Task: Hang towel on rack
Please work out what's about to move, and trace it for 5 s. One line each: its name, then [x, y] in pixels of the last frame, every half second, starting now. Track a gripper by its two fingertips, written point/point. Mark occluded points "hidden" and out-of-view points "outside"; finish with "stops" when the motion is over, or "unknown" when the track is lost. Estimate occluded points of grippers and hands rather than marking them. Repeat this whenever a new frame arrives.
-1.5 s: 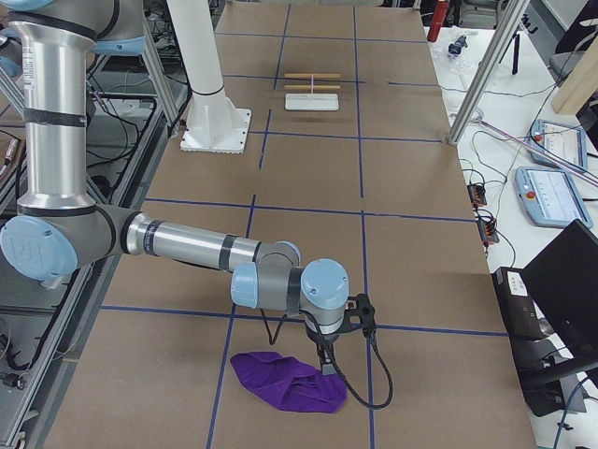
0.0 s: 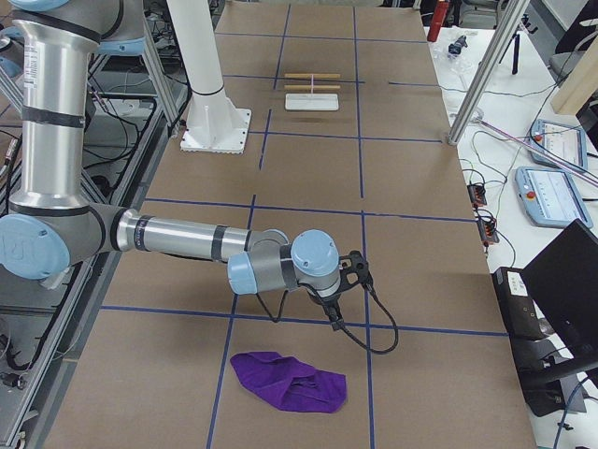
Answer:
purple towel: [289, 383] [289, 383] [289, 383] [300, 379] [317, 354] [340, 263] [344, 210] [342, 169] [340, 128] [336, 111] [333, 102]
left gripper: [339, 329]/[337, 326] [324, 352]/[322, 348] [309, 374]/[307, 371] [314, 368]/[314, 364] [331, 330]/[334, 327] [356, 234]/[360, 230] [356, 180]/[361, 177] [349, 140]/[353, 137] [342, 99]/[346, 97] [336, 82]/[339, 79] [332, 74]/[336, 71]
right gripper: outside outside outside outside outside outside outside outside [354, 35]/[360, 34] [347, 58]/[356, 58] [340, 69]/[349, 68]

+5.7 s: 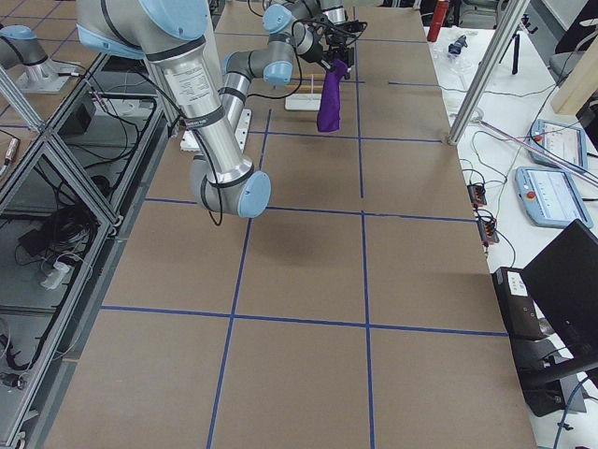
purple towel: [331, 97] [329, 96] [328, 94] [327, 94] [328, 94] [328, 94] [327, 97] [325, 102] [324, 107] [323, 102] [323, 95]
left gripper: [330, 69]/[334, 66] [328, 67]/[332, 64] [327, 65]/[330, 62] [326, 65]/[330, 62] [326, 65]/[330, 62] [326, 65]/[330, 62] [329, 81]/[332, 78] [332, 102]/[336, 99] [336, 123]/[339, 119] [337, 155]/[340, 151] [338, 189]/[341, 185]
right gripper: [340, 80]/[349, 79] [339, 81]/[347, 80] [338, 83]/[345, 82] [336, 81]/[343, 80] [335, 77]/[341, 76] [333, 73]/[338, 72] [330, 73]/[334, 72] [326, 74]/[331, 73] [322, 75]/[327, 75] [322, 71]/[326, 70] [323, 66]/[327, 65]

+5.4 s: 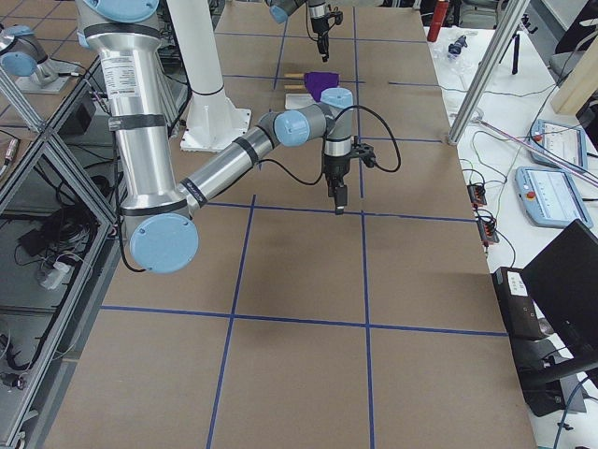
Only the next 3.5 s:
left gripper: [338, 214]/[342, 210] [333, 260]/[337, 257] [326, 298]/[331, 294] [316, 312]/[319, 308] [306, 326]/[308, 321] [300, 334]/[301, 330] stops
right gripper: [323, 62]/[327, 61] [333, 38]/[336, 37] [340, 20]/[343, 19] outside outside outside outside outside

